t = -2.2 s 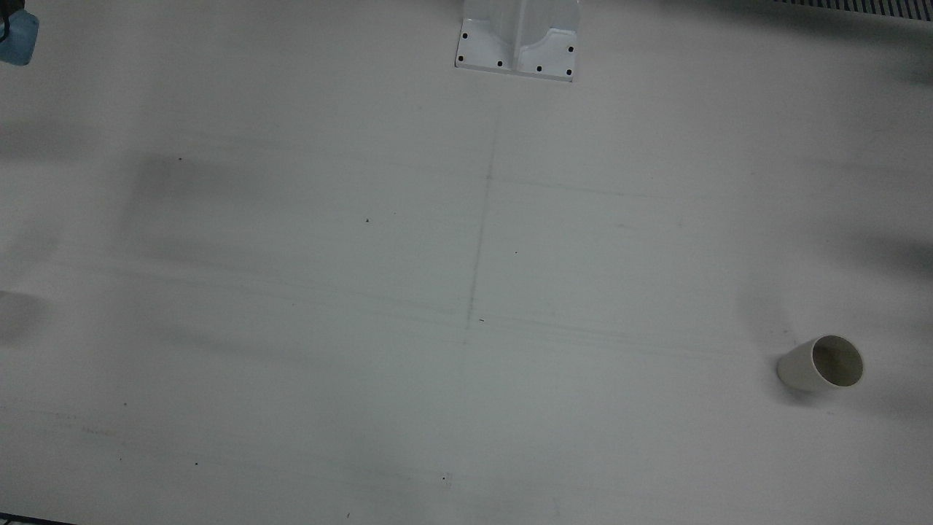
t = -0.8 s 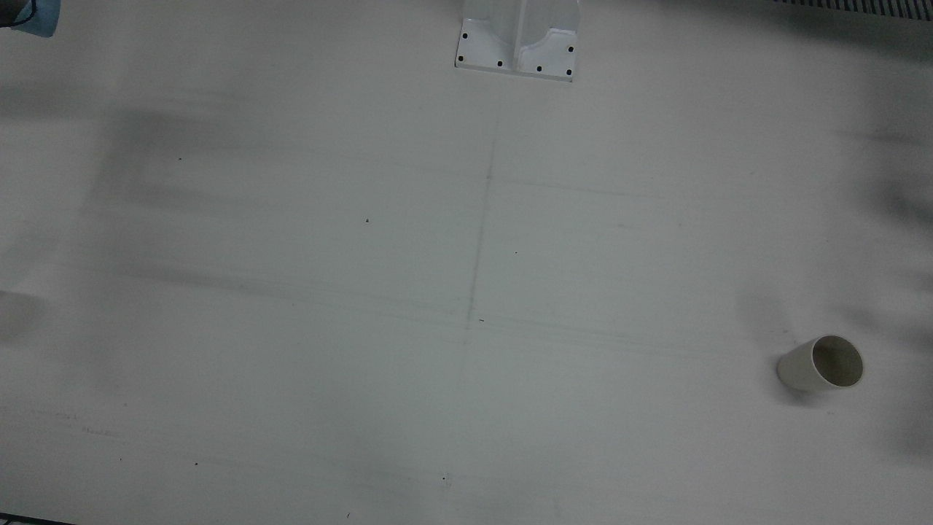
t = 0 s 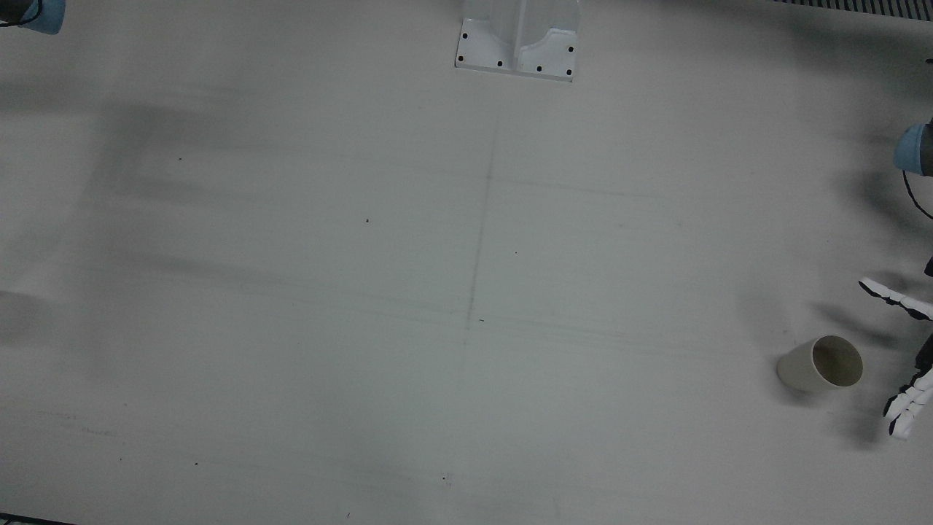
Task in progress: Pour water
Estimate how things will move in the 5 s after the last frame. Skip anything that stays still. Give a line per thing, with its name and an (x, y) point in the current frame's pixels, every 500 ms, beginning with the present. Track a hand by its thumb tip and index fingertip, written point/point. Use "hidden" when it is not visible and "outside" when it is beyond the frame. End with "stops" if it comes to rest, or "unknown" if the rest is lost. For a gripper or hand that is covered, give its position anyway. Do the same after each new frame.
right robot hand: (860, 281)/(886, 414) (838, 293)/(862, 425) (815, 305)/(837, 435) (807, 308)/(825, 419) (799, 310)/(815, 401) (792, 312)/(804, 383) (792, 330)/(807, 386) (793, 350)/(811, 389) stops

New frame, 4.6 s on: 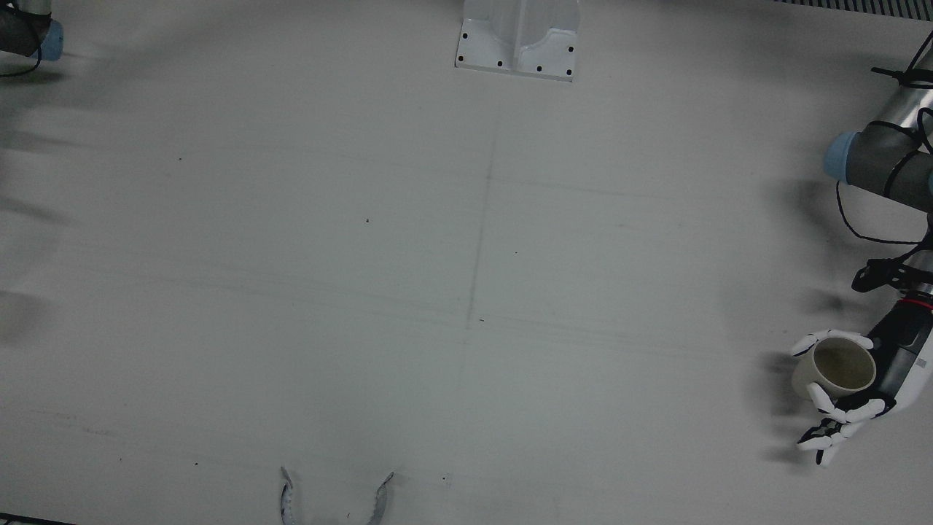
beige cup: (835, 369) (837, 369) (838, 369) (848, 365) (859, 360) (857, 357) (762, 325) (626, 280) (491, 236) (449, 231) (454, 242)
right robot hand: (792, 351)/(811, 385) (794, 351)/(813, 386) (796, 351)/(815, 386) (806, 348)/(826, 382) (816, 344)/(837, 377) (815, 341)/(836, 374) (731, 304)/(737, 342) (611, 254)/(598, 297) (492, 204)/(458, 252) (455, 196)/(416, 248) (456, 207)/(422, 261)

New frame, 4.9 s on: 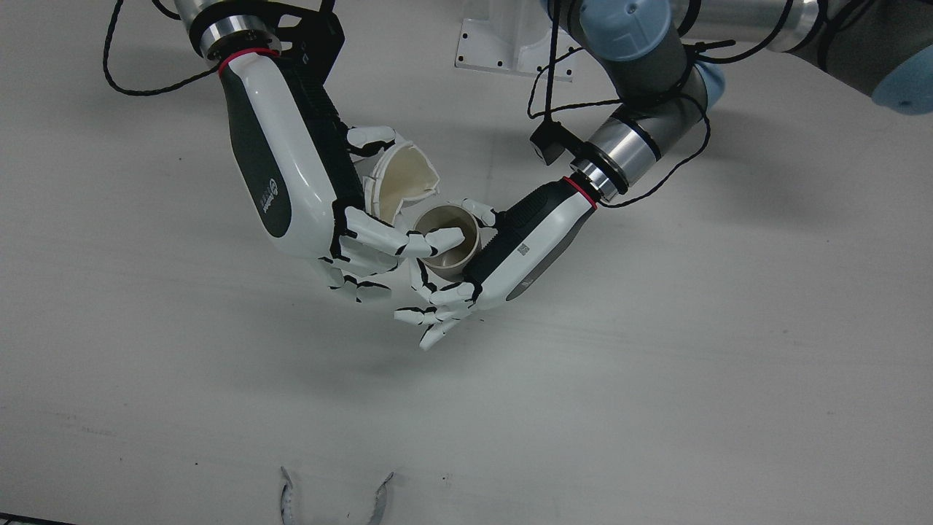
beige cup: (446, 241) (525, 259) (604, 277) (698, 278) (767, 282) (776, 296) (779, 302) (784, 319) (790, 335) (791, 347) (790, 353)
white pitcher: (391, 181) (257, 148) (123, 116) hidden hidden hidden hidden hidden hidden hidden hidden
left robot hand: (397, 139)/(462, 235) (281, 101)/(307, 221) (166, 63)/(151, 208) outside outside outside outside outside outside outside outside
right robot hand: (450, 204)/(414, 260) (509, 228)/(489, 278) (567, 252)/(565, 296) (659, 253)/(664, 292) (727, 258)/(737, 292) (738, 274)/(749, 304) (741, 282)/(752, 311) (748, 299)/(759, 328) (755, 316)/(765, 345) (761, 323)/(759, 358) (765, 325)/(752, 366)

